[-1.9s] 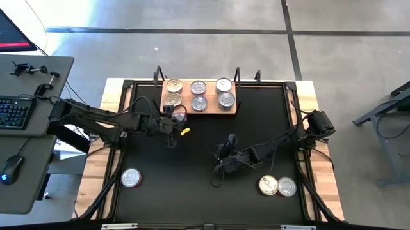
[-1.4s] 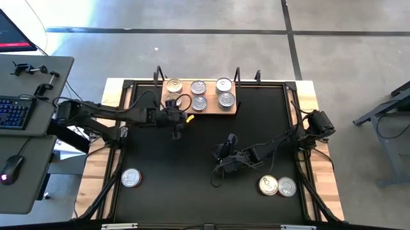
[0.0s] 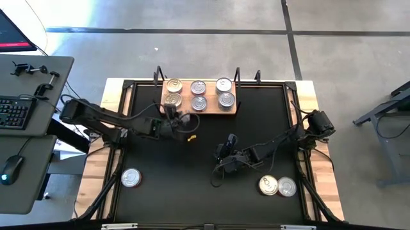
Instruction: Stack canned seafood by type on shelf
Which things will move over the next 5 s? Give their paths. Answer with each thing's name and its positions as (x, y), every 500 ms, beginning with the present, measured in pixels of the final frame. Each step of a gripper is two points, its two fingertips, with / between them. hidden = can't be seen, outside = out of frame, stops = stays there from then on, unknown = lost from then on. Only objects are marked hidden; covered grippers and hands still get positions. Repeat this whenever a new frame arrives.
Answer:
gold-lidded seafood can: (182, 120) (177, 104) (175, 94) (175, 89) (174, 85) stops
left gripper: (179, 112)/(185, 128) (171, 97)/(183, 109) (169, 88)/(182, 99) (168, 83)/(182, 94) (166, 80)/(182, 91) (166, 81)/(183, 92) (170, 92)/(185, 104) (179, 109)/(189, 122) (187, 127)/(192, 140) (194, 141)/(195, 154) (193, 142)/(194, 157)
right gripper: (216, 144)/(211, 153) (215, 144)/(211, 153) (215, 144)/(211, 153) (215, 144)/(210, 152) (215, 144)/(210, 152) (215, 144)/(210, 152) (219, 147)/(215, 155) (241, 158)/(242, 169) (263, 170)/(268, 183) (274, 173)/(281, 188) (239, 150)/(241, 165)

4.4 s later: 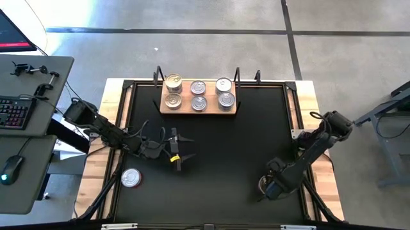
silver-lidded red can: hidden hidden (206, 164) (204, 165) (204, 167) (204, 169) (204, 167) (204, 155) (204, 147) (206, 143) (206, 142)
left gripper: (194, 141)/(195, 154) (194, 141)/(195, 154) (190, 148)/(188, 167) (181, 167)/(176, 181) (185, 153)/(182, 170) (187, 149)/(184, 168) (192, 164)/(186, 178) (198, 149)/(194, 165) (199, 141)/(197, 157) (194, 140)/(194, 154) (199, 141)/(198, 154)
right gripper: (281, 179)/(289, 194) (245, 148)/(247, 164) (213, 158)/(214, 167) (213, 160)/(213, 169) (212, 161)/(212, 172) (211, 162)/(210, 175) (210, 161)/(210, 174) (212, 156)/(210, 167) (212, 146)/(209, 158) (213, 146)/(210, 157) (220, 151)/(218, 162)

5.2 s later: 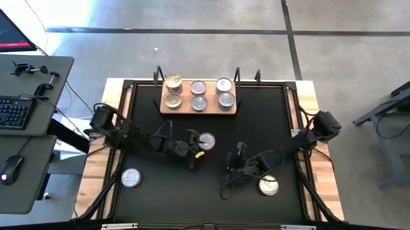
silver-lidded red can: (206, 142) (206, 143) (204, 149) (202, 151) (201, 149) (199, 147) (196, 146) (196, 147) (196, 149) (197, 153) (197, 153)
left gripper: (204, 142)/(202, 156) (205, 143)/(203, 158) (199, 148)/(198, 162) (196, 151)/(195, 162) (194, 153)/(193, 162) (193, 152)/(194, 159) (193, 146)/(198, 153) (193, 147)/(198, 154) (192, 148)/(197, 155) (192, 150)/(195, 158) (192, 150)/(195, 158)
right gripper: (225, 153)/(222, 165) (217, 157)/(215, 166) (211, 156)/(209, 162) (207, 152)/(205, 158) (205, 147)/(202, 156) (202, 143)/(199, 155) (198, 140)/(195, 153) (198, 141)/(195, 154) (197, 143)/(195, 155) (199, 146)/(197, 160) (199, 146)/(197, 160)

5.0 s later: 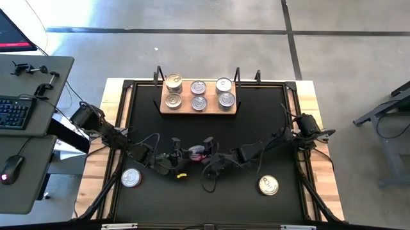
silver-lidded red can: (197, 153) (198, 152) (197, 144) (199, 89) stops
left gripper: (192, 150)/(195, 158) (185, 149)/(188, 157) (181, 150)/(183, 160) (168, 139)/(173, 146) (168, 139)/(172, 146) (168, 139)/(172, 146) (168, 139)/(172, 146) (168, 139)/(172, 146) (166, 140)/(172, 149) (159, 148)/(162, 159) (146, 162)/(140, 176)
right gripper: (199, 146)/(197, 160) (197, 145)/(197, 159) (197, 137)/(197, 152) (198, 80)/(197, 97) (198, 79)/(197, 95) (195, 80)/(195, 96) (196, 81)/(196, 98) (197, 81)/(196, 100) (196, 99)/(194, 119) (194, 133)/(193, 149) (195, 147)/(195, 155)

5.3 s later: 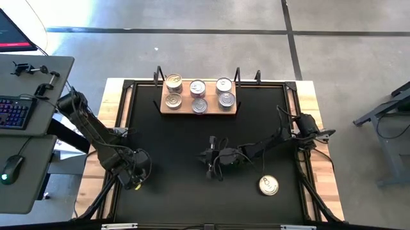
silver-lidded red can: hidden (160, 166) (160, 166) hidden hidden (183, 159) (185, 154) (186, 151) (194, 138) (199, 115) (199, 104)
left gripper: (138, 171)/(127, 185) (160, 160)/(151, 176) (163, 158)/(158, 174) (170, 152)/(167, 168) (179, 153)/(178, 163) (182, 155)/(184, 161) (179, 153)/(185, 160) (179, 151)/(185, 158) (187, 137)/(193, 145) (193, 111)/(199, 122) (194, 98)/(200, 112)
right gripper: (196, 155)/(197, 159) (196, 155)/(197, 159) (196, 155)/(197, 159) (196, 155)/(197, 159) (196, 152)/(196, 157) (195, 151)/(195, 155) (195, 151)/(195, 155) (202, 151)/(202, 157) (215, 153)/(213, 158) (220, 153)/(218, 158) (220, 152)/(217, 157)

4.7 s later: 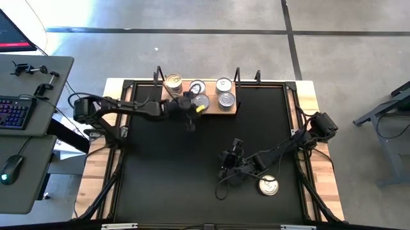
gold-lidded seafood can: (268, 185) (268, 185) (268, 185) (268, 185) hidden (198, 152) (182, 146) (186, 156) (183, 154) (184, 149) (184, 147)
left gripper: (195, 98)/(201, 111) (193, 98)/(199, 112) (193, 101)/(198, 116) (193, 117)/(195, 133) (191, 137)/(191, 151) (192, 145)/(192, 159) (181, 138)/(181, 153) (185, 148)/(182, 163) (180, 149)/(182, 160) (179, 147)/(183, 156) (179, 146)/(184, 155)
right gripper: (220, 153)/(218, 158) (220, 151)/(217, 157) (228, 160)/(225, 171) (250, 172)/(253, 187) (245, 167)/(249, 183) (206, 148)/(205, 161) (204, 150)/(203, 161) (198, 156)/(197, 162) (196, 149)/(196, 153) stops

